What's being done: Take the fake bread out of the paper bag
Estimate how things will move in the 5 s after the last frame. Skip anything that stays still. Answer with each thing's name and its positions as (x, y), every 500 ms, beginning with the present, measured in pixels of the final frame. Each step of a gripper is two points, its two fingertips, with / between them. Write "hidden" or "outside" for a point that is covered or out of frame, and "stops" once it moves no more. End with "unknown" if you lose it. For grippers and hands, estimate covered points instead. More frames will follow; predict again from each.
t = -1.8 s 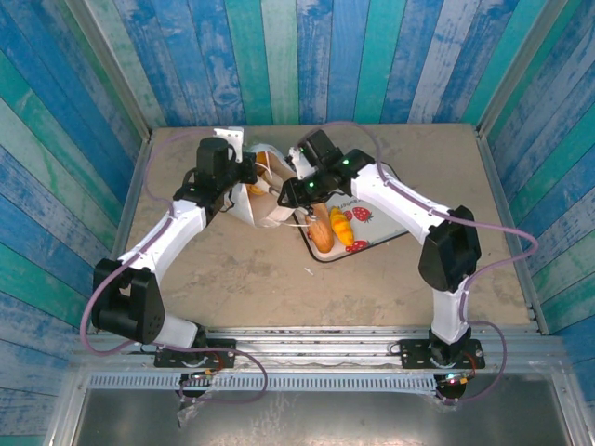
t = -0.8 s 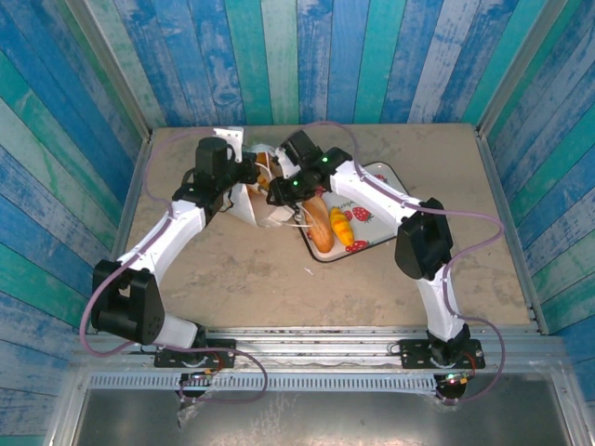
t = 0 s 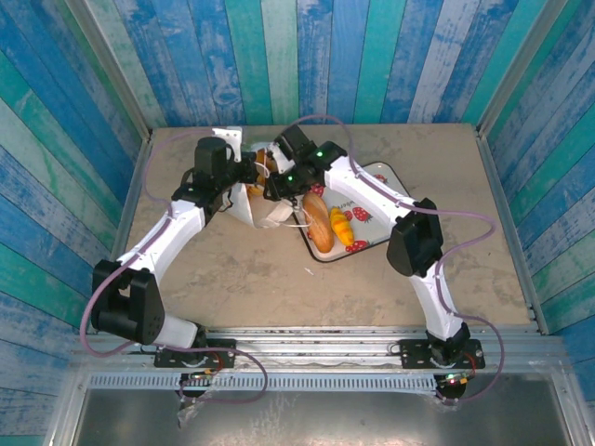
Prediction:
white-tipped tongs: (267, 186) (265, 185) (272, 189) (284, 196) (293, 200) (322, 216) (356, 205) (370, 198) (366, 199) (360, 202) (353, 205)
golden-brown croissant: (259, 165) (259, 165) (258, 170) (255, 177) (258, 181) (284, 194) (323, 173) (350, 175) (350, 181) (345, 185) (341, 190)
robot's left gripper: (255, 155)/(256, 155) (253, 155)/(255, 155) (253, 154)/(254, 154) (247, 151)/(249, 151) (245, 151)/(245, 151) (237, 151)/(237, 151) (236, 151)/(236, 151) (238, 152)/(239, 152) stops
robot's right gripper: (266, 196)/(280, 192) (264, 195)/(277, 191) (270, 199)/(280, 196) (281, 203)/(291, 200) (290, 208)/(299, 204) (318, 225)/(328, 221) (352, 214)/(363, 212) (370, 204)/(381, 205) (361, 207)/(371, 207) (351, 205)/(360, 206) (347, 213)/(357, 214)

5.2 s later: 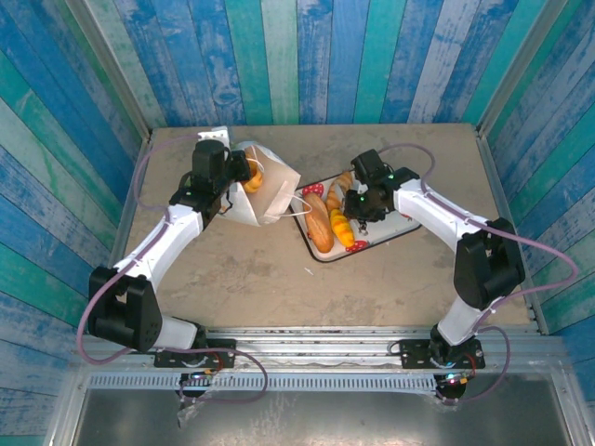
white-tipped tongs: (351, 206) (351, 203) (352, 201) (338, 204) (304, 218) (288, 213) (280, 204) (279, 201) (279, 201) (280, 202) (286, 203)
robot's left gripper: (242, 153)/(243, 153) (242, 153)/(243, 153) (242, 153)/(243, 153) (244, 154)/(245, 154) (245, 157)/(246, 157) (244, 160)/(245, 160) (246, 164)/(247, 164) (248, 165)/(249, 165) (248, 166)/(249, 166) (246, 165)/(248, 165) (242, 164)/(243, 164)
robot's right gripper: (345, 213)/(357, 215) (344, 212)/(359, 215) (347, 209)/(361, 211) (335, 209)/(348, 209) (298, 230)/(311, 228) (283, 214)/(295, 215) (278, 211)/(292, 212) (282, 212)/(295, 213) (279, 211)/(292, 212) (280, 212)/(288, 213) (285, 215)/(292, 213)

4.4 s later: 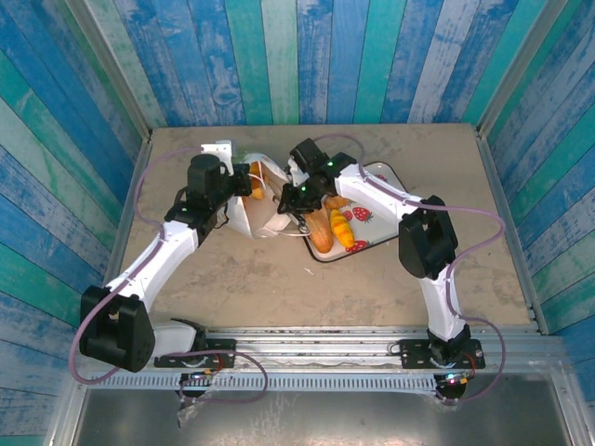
white-tipped tongs: (279, 202) (285, 203) (301, 212) (340, 212) (373, 204) (388, 199) (390, 199) (385, 201) (376, 204) (362, 207) (348, 211)
round golden bun: (257, 188) (260, 187) (269, 189) (309, 181) (356, 174) (381, 174) (387, 177) (383, 182) (379, 185) hidden hidden
robot's right gripper: (279, 212)/(288, 212) (283, 213)/(291, 211) (298, 222)/(306, 219) (336, 228)/(344, 224) (381, 207)/(390, 203) (391, 205)/(398, 200) (393, 205)/(398, 199) (385, 211)/(392, 203) (376, 216)/(385, 205) (373, 211)/(382, 202) (366, 212)/(377, 206)

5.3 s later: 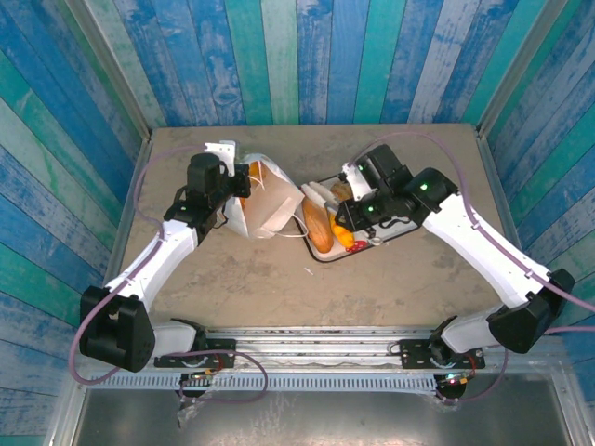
paper bag: (257, 195) (256, 195) (253, 197) (251, 195) (250, 193) (250, 191) (251, 191) (251, 190) (249, 188) stops
white-tipped tongs: (339, 213) (295, 222) (276, 215) (268, 202) (262, 198) (257, 199) (254, 200) (258, 200) (271, 203) (281, 207) (303, 209)
toast slice: (239, 193) (239, 194) (238, 196) (239, 196) (240, 192) hidden hidden (243, 184) (245, 182) (250, 180) (269, 176)
robot's left gripper: (247, 166)/(248, 166) (247, 166)/(248, 166) (247, 168)/(247, 168) (246, 164)/(246, 164) (244, 159)/(244, 159) (247, 159)/(247, 159) (247, 160)/(248, 160) (245, 159)/(245, 159) (239, 157)/(239, 157) (237, 155)/(237, 155) (234, 148)/(234, 148)
robot's right gripper: (337, 221)/(347, 217) (290, 232)/(299, 230) (272, 223)/(282, 222) (265, 208)/(276, 207) (259, 207)/(271, 206) (251, 206)/(263, 206) (244, 208)/(254, 208) (251, 210)/(256, 209) (267, 212)/(274, 211) (281, 214)/(288, 213) (290, 223)/(297, 220)

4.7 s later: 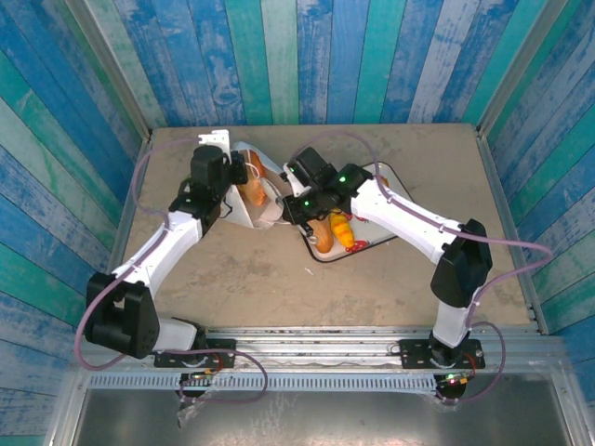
white-tipped tongs: (285, 209) (314, 209) (343, 210) (376, 211) (407, 212) (405, 216) (405, 220) (394, 226) (387, 220) (385, 214) (385, 205)
toast slice: (252, 179) (280, 173) (308, 167) (349, 167) (397, 175) hidden hidden hidden hidden (395, 216) (397, 216)
robot's right gripper: (284, 217)/(291, 215) (296, 228)/(302, 225) (324, 225)/(331, 222) (381, 216)/(389, 214) (407, 225)/(415, 223) (411, 228)/(419, 225) (415, 234)/(422, 231) (401, 241)/(407, 237) (386, 238)/(396, 233) (381, 235)/(392, 230) (385, 215)/(393, 212)

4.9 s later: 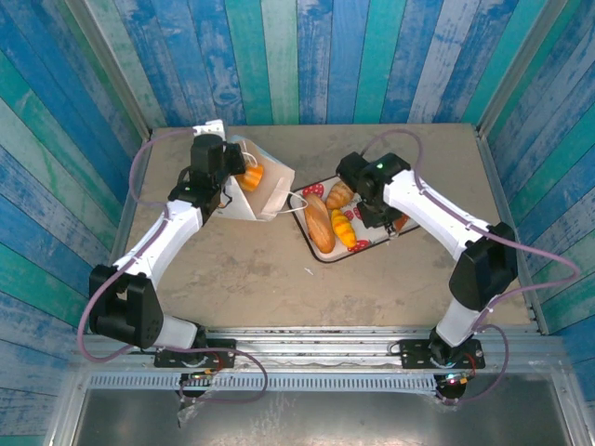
white-tipped tongs: (385, 206) (385, 199) (386, 199) (385, 198) (385, 196) (382, 197) (377, 199) (374, 198) (377, 204) (355, 206) (315, 204)
robot's right gripper: (383, 220)/(391, 217) (381, 210)/(390, 207) (383, 210)/(393, 206) (375, 200)/(385, 196) (375, 203)/(384, 200) (377, 218)/(385, 216) (372, 217)/(380, 215) (367, 210)/(374, 209) (374, 223)/(382, 221) (340, 220)/(347, 218) (290, 222)/(297, 221)

